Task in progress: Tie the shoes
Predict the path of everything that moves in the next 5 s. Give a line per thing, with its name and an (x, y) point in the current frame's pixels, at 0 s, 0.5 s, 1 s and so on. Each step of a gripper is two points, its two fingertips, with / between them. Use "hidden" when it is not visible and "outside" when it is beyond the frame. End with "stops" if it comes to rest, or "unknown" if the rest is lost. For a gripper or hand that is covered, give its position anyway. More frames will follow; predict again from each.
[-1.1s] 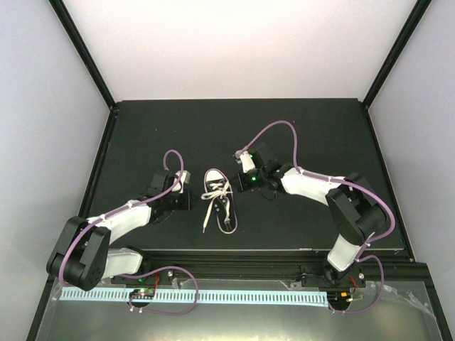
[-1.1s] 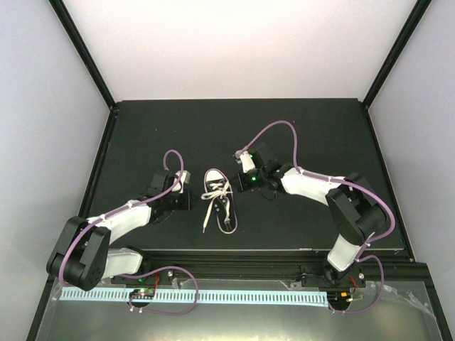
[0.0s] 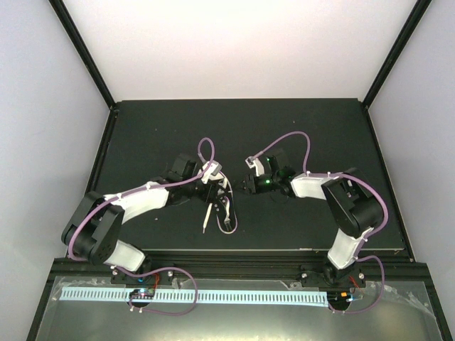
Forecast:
left gripper: (226, 191)/(224, 198) (226, 191)/(224, 197) (225, 191)/(224, 196) (225, 191)/(223, 196) (223, 190)/(221, 195) (219, 188)/(217, 195) (214, 193)/(213, 197) (214, 193)/(214, 196) (211, 192)/(211, 195) (206, 192)/(206, 196) (200, 194)/(200, 197)
right gripper: (237, 184)/(237, 190) (231, 186)/(232, 192) (228, 188)/(229, 191) (229, 189)/(230, 192) (237, 192)/(237, 195) (243, 191)/(244, 195) (231, 176)/(233, 184) (226, 180)/(228, 187) (228, 181)/(230, 187) (231, 181)/(233, 186) (237, 184)/(238, 187)

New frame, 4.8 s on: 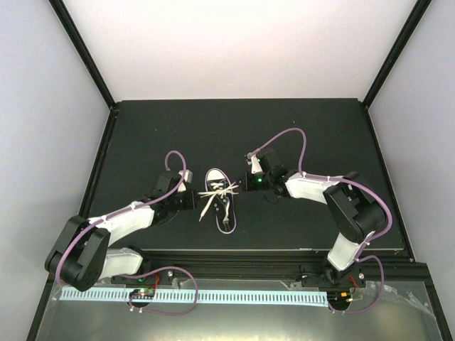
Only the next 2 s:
left gripper: (201, 193)/(201, 196) (198, 195)/(199, 198) (204, 178)/(204, 185) (195, 166)/(195, 178) (151, 164)/(156, 179)
right gripper: (236, 184)/(237, 187) (240, 185)/(241, 188) (239, 170)/(244, 179) (258, 159)/(262, 172) (324, 154)/(317, 169)

